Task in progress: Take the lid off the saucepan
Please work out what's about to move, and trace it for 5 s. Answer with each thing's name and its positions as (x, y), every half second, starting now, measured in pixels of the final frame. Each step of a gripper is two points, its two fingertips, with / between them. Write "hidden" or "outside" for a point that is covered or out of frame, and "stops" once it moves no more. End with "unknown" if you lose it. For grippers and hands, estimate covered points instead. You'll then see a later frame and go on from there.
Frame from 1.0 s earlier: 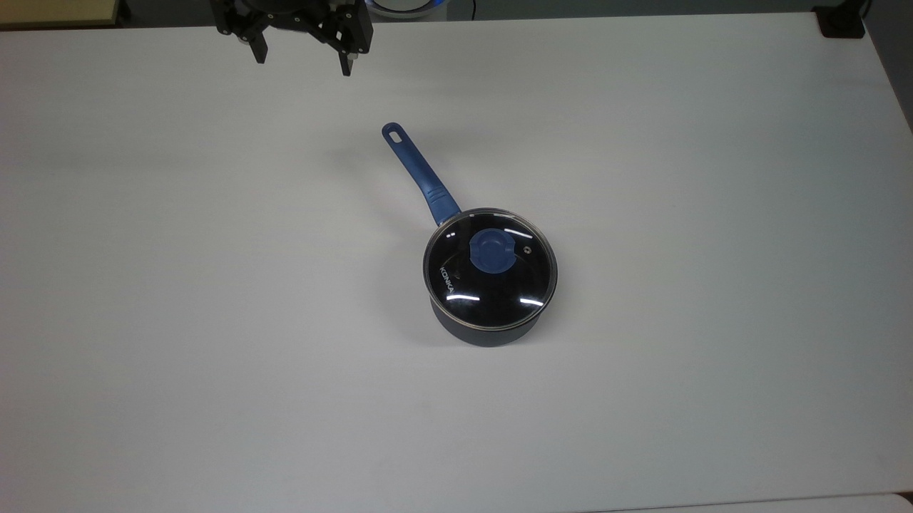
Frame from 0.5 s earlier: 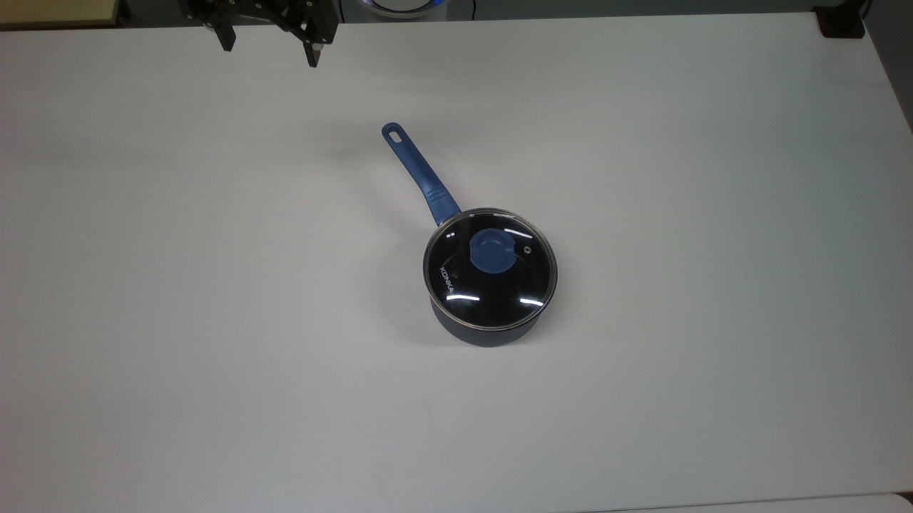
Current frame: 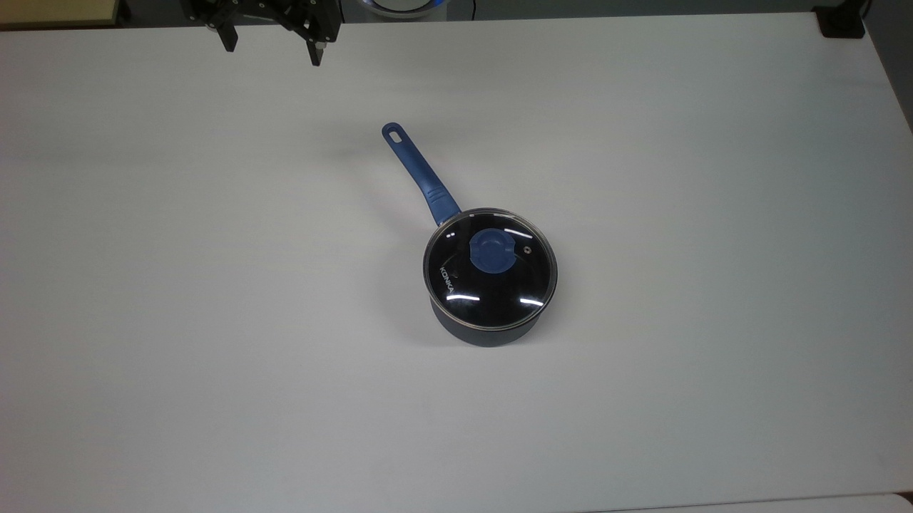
glass lid with blue knob: (489, 268) (489, 268) (489, 268) (489, 268) (491, 268) (492, 268) (494, 269) (494, 271) (417, 261) (249, 256) (279, 215)
black two-finger gripper: (231, 50)/(317, 64) (289, 102)/(374, 115) (371, 170)/(454, 181) (433, 227)/(512, 236) (466, 246)/(543, 255) (464, 252)/(538, 259) (472, 255)/(524, 261) (471, 251)/(522, 257) (390, 239)/(445, 244) (216, 235)/(267, 247) (250, 198)/(296, 206)

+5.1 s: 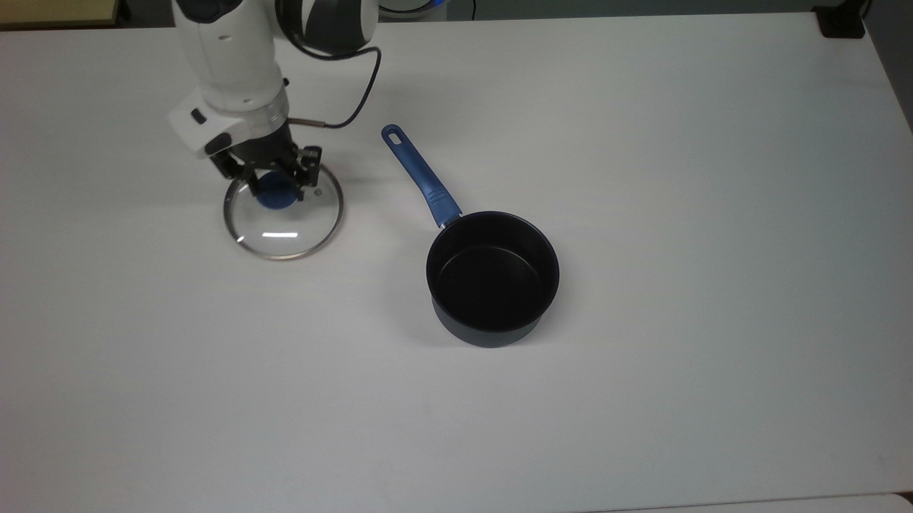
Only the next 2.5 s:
black two-finger gripper: (255, 192)/(301, 200) (260, 183)/(308, 189) (249, 175)/(312, 183) (230, 139)/(303, 151) (292, 73)/(375, 80) (314, 53)/(399, 54)

